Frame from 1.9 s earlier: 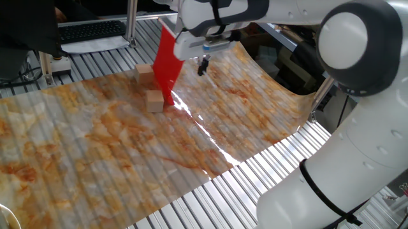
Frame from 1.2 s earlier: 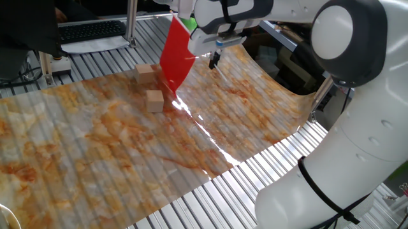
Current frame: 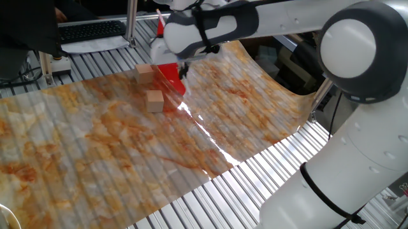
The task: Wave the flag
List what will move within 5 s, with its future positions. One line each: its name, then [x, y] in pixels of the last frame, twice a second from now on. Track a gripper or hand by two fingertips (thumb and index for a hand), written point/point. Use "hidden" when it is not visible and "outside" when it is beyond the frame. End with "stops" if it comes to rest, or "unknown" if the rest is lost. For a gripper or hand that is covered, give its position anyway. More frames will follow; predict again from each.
red flag with white stick: [171, 57] [157, 57] [153, 48] [158, 46] [167, 46] [175, 45] [179, 45] [180, 46] [181, 48] stops
gripper: [185, 77]/[184, 77] [170, 79]/[169, 79] [167, 73]/[166, 73] [179, 68]/[178, 68] [192, 65]/[192, 65] [212, 60]/[211, 61] [219, 57]/[219, 57] [219, 57]/[219, 57] [212, 60]/[211, 60] [206, 62]/[206, 62] [196, 64]/[195, 64]

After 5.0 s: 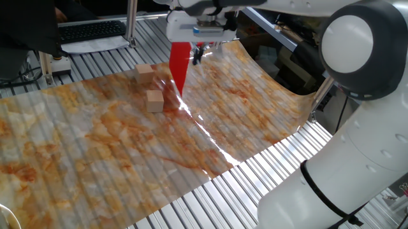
red flag with white stick: [182, 50] [170, 50] [167, 49] [168, 51] [167, 57] [164, 64] [161, 70] [160, 73] [161, 74] stops
gripper: [196, 64]/[195, 64] [181, 65]/[180, 65] [187, 62]/[186, 62] [193, 59]/[193, 59] [184, 65]/[184, 65] [170, 79]/[170, 79] [165, 92]/[164, 92] [161, 99]/[160, 99] [160, 101]/[160, 101] [164, 102]/[164, 102] [164, 103]/[163, 103]

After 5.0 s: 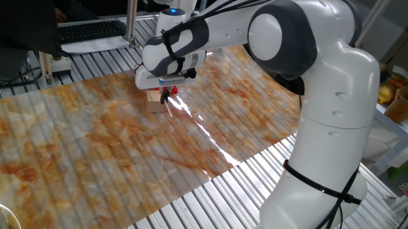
gripper: [164, 103]/[163, 103] [163, 105]/[163, 105] [163, 109]/[162, 109] [163, 110]/[162, 110] [162, 111]/[161, 111] [162, 111]/[161, 111] [162, 111]/[161, 111] [162, 111]/[161, 111] [162, 111]/[161, 111] [162, 111]/[161, 111] [172, 106]/[151, 110]

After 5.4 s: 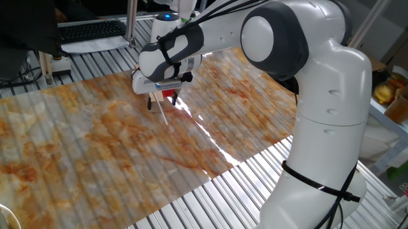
human hand: [61, 22]/[66, 20] [61, 22]/[66, 20] [61, 22]/[66, 20] [61, 22]/[66, 20] [61, 22]/[66, 20] [61, 22]/[66, 20] [61, 22]/[67, 20] [66, 23]/[72, 22] [71, 24]/[77, 23] [75, 25]/[83, 25] [80, 26]/[88, 26]
gripper: [172, 105]/[151, 109] [172, 103]/[151, 107] [173, 100]/[151, 104] [177, 87]/[155, 91] [178, 85]/[156, 89] [180, 81]/[158, 85] [184, 72]/[162, 76] [186, 73]/[164, 77] stops

